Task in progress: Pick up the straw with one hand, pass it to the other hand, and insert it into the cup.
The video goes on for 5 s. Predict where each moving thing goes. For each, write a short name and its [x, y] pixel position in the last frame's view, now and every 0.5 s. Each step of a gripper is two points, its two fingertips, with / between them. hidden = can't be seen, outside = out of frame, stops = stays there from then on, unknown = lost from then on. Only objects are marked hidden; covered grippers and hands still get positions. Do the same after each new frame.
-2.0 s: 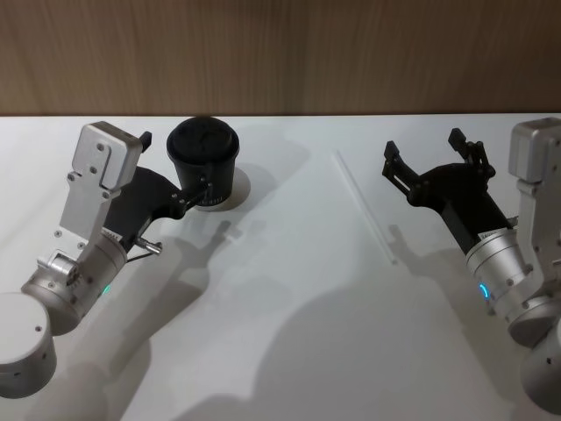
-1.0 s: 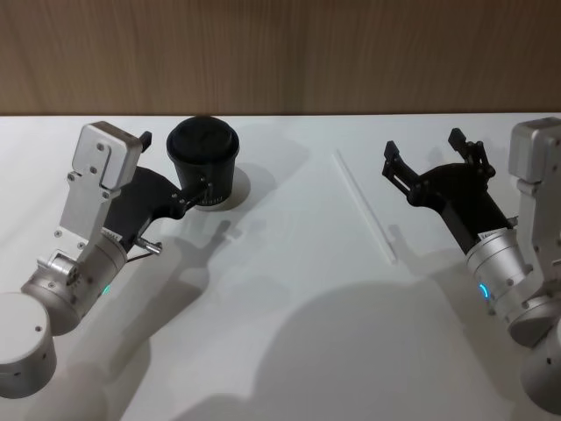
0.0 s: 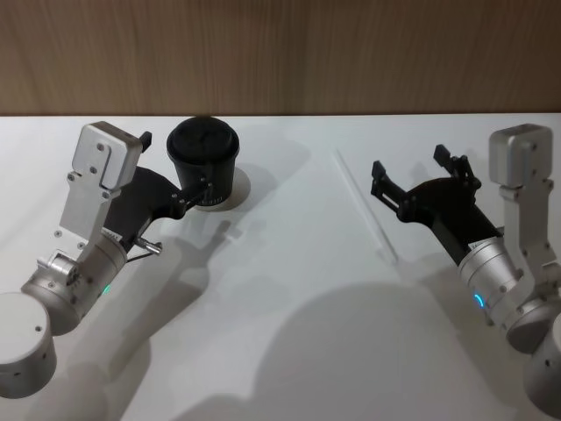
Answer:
white straw: [365, 205] [365, 205] [365, 205] [365, 205] [365, 205] [365, 205] [365, 205] [365, 205] [365, 205] [365, 204] [362, 193]
robot's right gripper: [379, 166]/[439, 149] [375, 198]/[432, 179] [378, 215]/[433, 196] [374, 223]/[426, 205] [367, 229]/[418, 210] [362, 231]/[413, 211] [360, 234]/[410, 214] [363, 233]/[406, 215] [377, 230]/[398, 222] [389, 232]/[392, 231] [388, 225]/[390, 225]

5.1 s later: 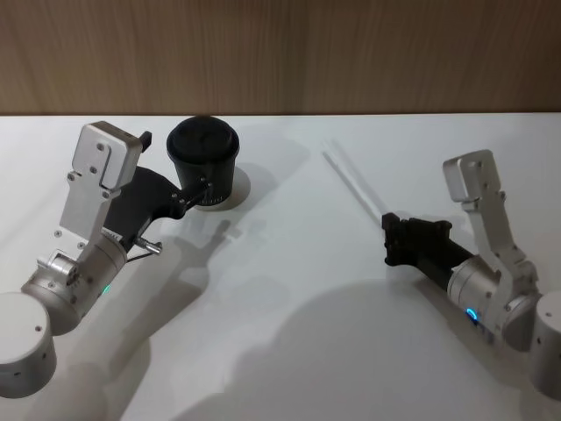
white straw: [361, 190] [350, 124] [340, 79] [330, 35] [322, 9] [316, 9] stops
robot's left gripper: [149, 135]/[207, 165] [149, 135]/[207, 165] [149, 135]/[207, 165] [154, 130]/[212, 161] [174, 102]/[233, 137] [177, 69]/[239, 100] [188, 42]/[248, 65] [224, 29]/[277, 45] [235, 12]/[282, 25] outside/[268, 3] outside
robot's right gripper: [387, 219]/[389, 218] [382, 165]/[383, 165] [377, 91]/[379, 90] [349, 24]/[351, 23] [332, 11]/[333, 10] [327, 11]/[329, 10] stops

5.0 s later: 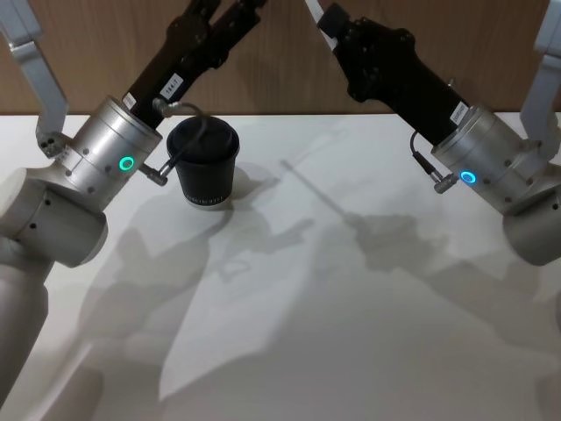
white straw: [315, 9] [315, 9] [315, 9] [315, 9] [315, 9] [303, 9] [292, 10] [268, 15] [232, 26] [200, 39] [187, 48]
robot's left gripper: outside outside outside outside outside outside outside outside outside outside [194, 12]/[196, 13]
robot's right gripper: [326, 11]/[327, 10] [326, 11]/[327, 10] [326, 11]/[327, 10] [326, 11]/[328, 10] [326, 11]/[327, 10] [325, 11]/[328, 9] [312, 14]/outside [302, 24]/outside stops

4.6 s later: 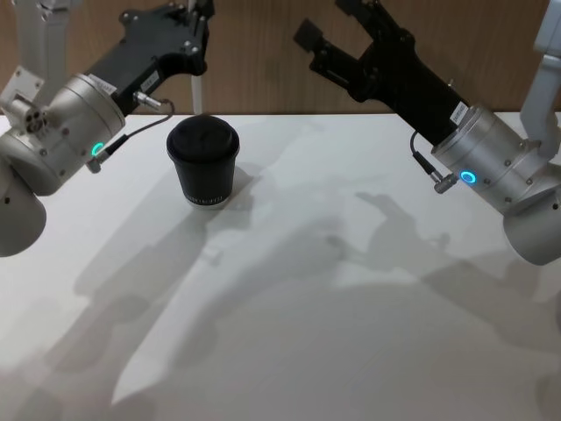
white straw: [194, 41] [186, 50] [179, 55] [177, 55] [180, 55] [185, 57] [189, 76] [189, 101] stops
robot's left gripper: outside [192, 15]/[195, 16] [188, 23]/[190, 24] [185, 23]/[187, 24] [189, 24]/[191, 25] [193, 29]/[196, 30] [197, 41]/[199, 42] [193, 53]/[213, 61] [186, 60]/[232, 80] [165, 63]/[223, 88] [137, 72]/[198, 96]
robot's right gripper: [301, 25]/outside [301, 25]/outside [301, 25]/outside [301, 25]/outside [301, 25]/outside [301, 25]/outside [301, 25]/outside [301, 25]/outside [300, 21]/outside [287, 17]/outside [269, 24]/outside

